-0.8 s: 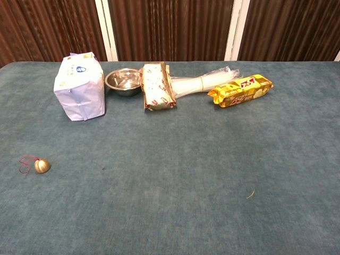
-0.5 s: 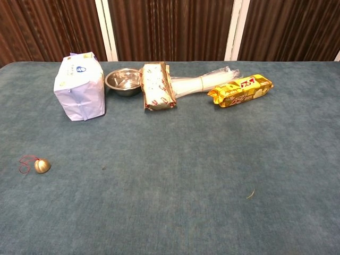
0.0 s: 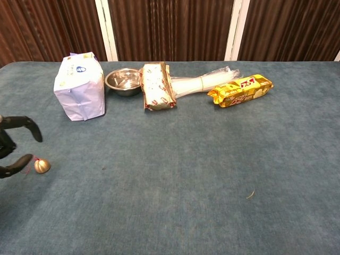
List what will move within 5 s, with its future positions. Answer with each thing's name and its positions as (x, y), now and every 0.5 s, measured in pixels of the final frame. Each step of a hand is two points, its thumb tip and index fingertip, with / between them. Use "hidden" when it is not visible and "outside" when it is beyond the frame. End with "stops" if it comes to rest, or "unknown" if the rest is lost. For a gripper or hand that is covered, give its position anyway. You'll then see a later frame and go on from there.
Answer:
small brass bell with red string: (42, 166) (42, 166) (42, 166) (42, 166) (42, 166) (42, 166) (41, 163) (38, 149) (38, 143) (40, 151) (43, 159)
robot hand: (31, 156)/(40, 141) (46, 161)/(52, 150) (42, 161)/(44, 156) (40, 162)/(42, 157) (39, 162)/(40, 158) (38, 162)/(38, 158) (36, 159)/(36, 155) (31, 146)/(31, 142) (32, 140)/(33, 136) (35, 148)/(36, 144) (38, 155)/(45, 143)

